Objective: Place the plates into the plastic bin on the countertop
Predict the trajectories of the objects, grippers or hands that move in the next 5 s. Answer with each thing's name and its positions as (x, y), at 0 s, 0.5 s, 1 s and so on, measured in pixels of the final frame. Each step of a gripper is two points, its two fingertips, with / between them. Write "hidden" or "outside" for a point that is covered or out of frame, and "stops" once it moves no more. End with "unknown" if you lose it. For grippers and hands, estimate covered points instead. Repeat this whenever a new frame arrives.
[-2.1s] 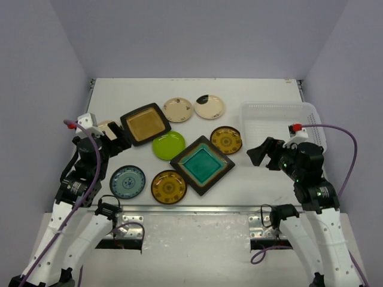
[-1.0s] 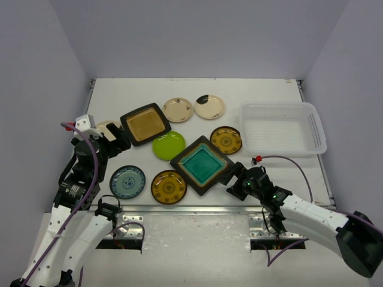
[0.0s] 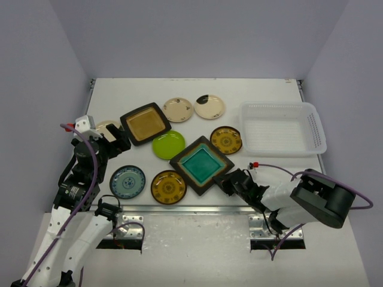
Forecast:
teal square plate: (202, 165) (207, 170) (204, 157) (251, 113) (277, 124) (274, 129) stops
robot's left gripper: (104, 139)/(126, 132) (104, 139)/(127, 132) (105, 139)/(127, 132) (104, 139)/(126, 132) (104, 139)/(127, 132) (104, 139)/(126, 132) (109, 140)/(131, 133) (121, 147)/(139, 135) (124, 144)/(138, 132) (130, 139)/(136, 133) (131, 137)/(133, 135)
robot's right gripper: (214, 179)/(214, 179) (219, 180)/(219, 180) (219, 168)/(219, 168) (256, 126)/(256, 126) (284, 136)/(284, 136) (280, 137)/(280, 138) (285, 112)/(285, 133) (254, 100)/(264, 113) (228, 136)/(237, 139) (229, 135)/(237, 135) (229, 136)/(237, 136)

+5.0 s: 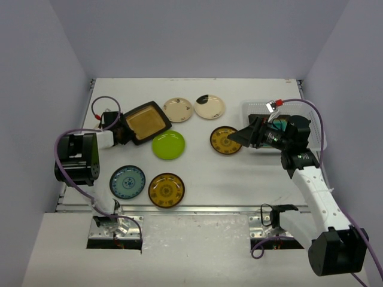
mustard square plate with dark rim: (146, 123) (145, 120) (144, 119) (150, 117) (172, 122) (187, 126) (229, 114) (277, 129) (276, 130) stops
robot's left gripper: (131, 137)/(133, 135) (131, 127)/(131, 126) (131, 123)/(131, 123) (127, 115)/(127, 115) (151, 123)/(151, 123) (164, 128)/(164, 127) (142, 119)/(153, 110) (123, 136)/(141, 129) (124, 140)/(142, 134) (132, 141)/(148, 133) (142, 144)/(158, 137)
robot's right gripper: (229, 136)/(237, 136) (230, 136)/(237, 136) (230, 136)/(237, 136) (228, 136)/(235, 137) (206, 130)/(212, 133) (203, 130)/(203, 130) (237, 125)/(237, 125) (281, 139)/(281, 139) (281, 123)/(282, 141) (287, 114)/(291, 135) (238, 124)/(249, 127)

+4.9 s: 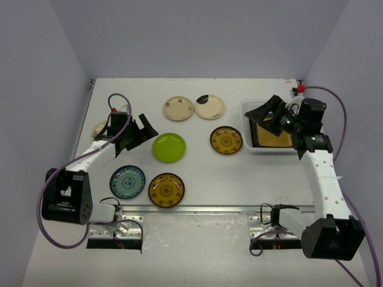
lime green round plate: (169, 148) (169, 148) (172, 146) (186, 142) (216, 129) (248, 115) (275, 124) (274, 129) stops
beige plate with small motifs: (178, 108) (178, 108) (178, 108) (178, 108) (178, 108) (178, 108) (178, 108) (178, 108) (178, 108) (176, 113) (172, 121)
robot's left gripper: (141, 142)/(157, 134) (154, 148)/(160, 146) (158, 146)/(159, 146) (171, 142)/(171, 142) (173, 143)/(173, 143) (152, 138)/(168, 134) (140, 139)/(158, 134) (145, 140)/(163, 134) (159, 120)/(172, 112) (165, 108)/(168, 106) (158, 120)/(158, 120)
robot's right gripper: (248, 114)/(260, 123) (233, 136)/(241, 136) (230, 141)/(237, 139) (210, 148)/(221, 148) (203, 146)/(206, 146) (229, 129)/(229, 129) (282, 130)/(283, 134) (280, 118)/(289, 135) (246, 130)/(254, 139) (244, 134)/(251, 140) (242, 133)/(248, 138)

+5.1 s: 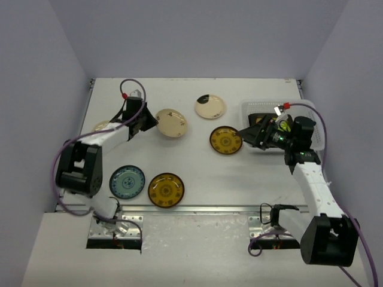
beige plate with small motifs: (171, 123) (203, 137) (231, 128) (276, 126) (274, 130) stops
cream plate with dark patch: (209, 106) (209, 106) (209, 106) (209, 106) (209, 106) (209, 106) (209, 106) (204, 116) (192, 130) (200, 147) (247, 124)
robot's left gripper: (158, 122)/(158, 122) (184, 134)/(184, 134) (164, 133)/(181, 131) (158, 147)/(176, 145) (163, 143)/(181, 140) (188, 110)/(204, 106) (193, 106)/(201, 104) (197, 106)/(197, 106) (175, 126)/(175, 126) (183, 141)/(183, 141) (161, 138)/(177, 135)
robot's right gripper: (237, 133)/(244, 139) (211, 136)/(217, 138) (251, 123)/(251, 123) (284, 130)/(287, 138) (290, 121)/(299, 138) (253, 133)/(263, 142) (249, 138)/(257, 145) (248, 140)/(255, 146) (227, 141)/(236, 147) (210, 144)/(212, 145) (256, 128)/(256, 128)

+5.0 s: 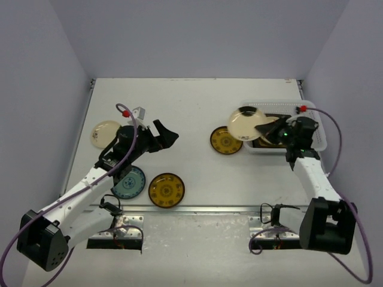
cream plate with dark patch: (247, 124) (271, 129) (275, 131) stops
yellow patterned round plate: (226, 140) (226, 140) (226, 140) (226, 140) (224, 142) (210, 155) (209, 157) (224, 142) (269, 126) (275, 127) (276, 127)
robot's left gripper: (161, 138)/(177, 135) (163, 148)/(180, 146) (177, 144)/(193, 143) (201, 136)/(214, 135) (215, 135)/(215, 135) (197, 147)/(197, 147) (194, 151)/(194, 151) (186, 147)/(199, 147) (156, 144)/(175, 146) (144, 143)/(165, 146) (109, 139)/(132, 133)
robot's right gripper: (256, 128)/(256, 128) (285, 128)/(288, 137) (281, 125)/(292, 141) (250, 132)/(261, 140) (249, 137)/(260, 144) (243, 139)/(250, 145) (224, 152)/(225, 152) (226, 150)/(226, 150) (283, 133)/(283, 133) (285, 123)/(293, 137) (209, 145)/(224, 145)

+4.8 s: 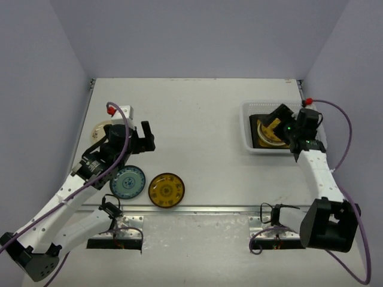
yellow patterned round plate: (166, 190) (166, 190) (166, 190) (194, 146) (252, 123) (276, 125) (276, 129) stops
blue patterned round plate: (127, 182) (127, 182) (127, 182) (127, 182) (127, 182) (127, 182) (127, 182) (127, 182) (127, 183) (157, 154) (237, 126)
robot's left gripper: (128, 137)/(151, 136) (107, 138)/(130, 132) (113, 138)/(136, 134) (114, 138)/(137, 134) (117, 138)/(139, 135) (120, 138)/(143, 136) (115, 138)/(138, 135) (98, 140)/(121, 131) (98, 140)/(121, 131) (99, 140)/(122, 132) (101, 139)/(124, 132)
robot's right gripper: (260, 120)/(274, 131) (186, 179)/(199, 174) (179, 183)/(182, 182) (189, 167)/(189, 167) (285, 124)/(285, 124) (287, 128)/(291, 138) (258, 114)/(270, 125) (160, 176)/(174, 173) (134, 171)/(141, 172) (149, 176)/(149, 176) (271, 109)/(271, 109)

